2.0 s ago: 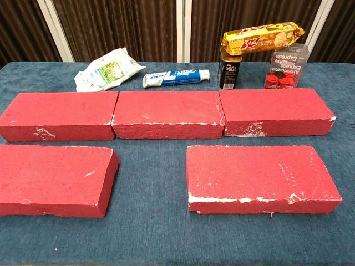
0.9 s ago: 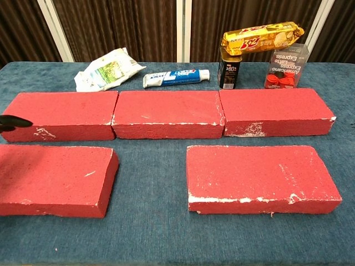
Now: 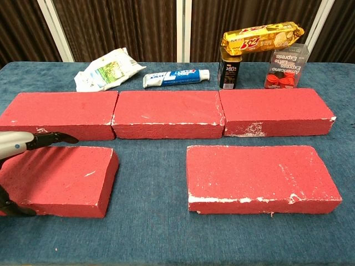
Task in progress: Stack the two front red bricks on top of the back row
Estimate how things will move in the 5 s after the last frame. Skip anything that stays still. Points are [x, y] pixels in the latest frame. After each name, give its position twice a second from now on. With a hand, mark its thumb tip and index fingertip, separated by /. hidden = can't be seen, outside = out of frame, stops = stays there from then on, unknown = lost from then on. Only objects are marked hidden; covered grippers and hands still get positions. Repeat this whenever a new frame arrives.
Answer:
red brick with a small scratch: [44, 180] [44, 180] [43, 180] [43, 176] [48, 169] [65, 104] [96, 95] [103, 94] [104, 96] stops
left robot hand: [37, 213]/[79, 141] [31, 211]/[75, 144] [29, 215]/[75, 145] [33, 208]/[75, 141] [35, 200]/[74, 133] [59, 129]/[92, 67] [98, 115]/[120, 66] [108, 112]/[127, 68] [109, 114]/[128, 70] stops

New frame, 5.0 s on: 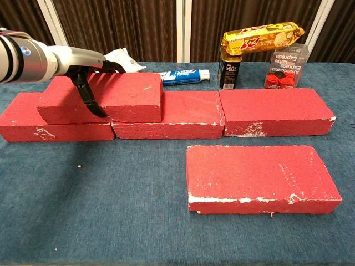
red brick with a chipped white edge: [260, 180] [260, 180] [260, 180] [260, 180] [260, 180] [260, 180] [260, 180] [260, 180] [258, 177] [258, 169] [260, 151]
left robot hand: [107, 116]/[125, 72] [107, 117]/[125, 74] [109, 118]/[128, 74] [109, 116]/[129, 73] [106, 112]/[128, 67] [54, 97]/[80, 35] outside outside outside outside outside
right robot hand: outside outside outside outside outside outside [327, 184]/[278, 103] [285, 213]/[237, 142] [264, 209]/[225, 142] [263, 202]/[225, 131] [263, 184]/[227, 108]

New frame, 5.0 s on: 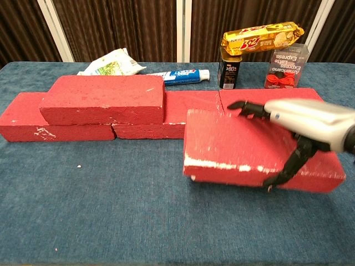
red brick with a chipped white edge: [260, 151] [260, 91] [237, 82] [233, 86] [230, 91] [225, 96] [226, 94] [224, 94] [222, 96] stops
right robot hand: [263, 184]/[227, 108] [265, 117]/[224, 54] [243, 104]/[206, 49] [238, 108]/[204, 56] [234, 112]/[200, 61] [229, 116]/[195, 67] [229, 115]/[197, 65] [226, 115]/[196, 65] [224, 116]/[194, 67] [223, 118]/[192, 69] [224, 117]/[192, 69]

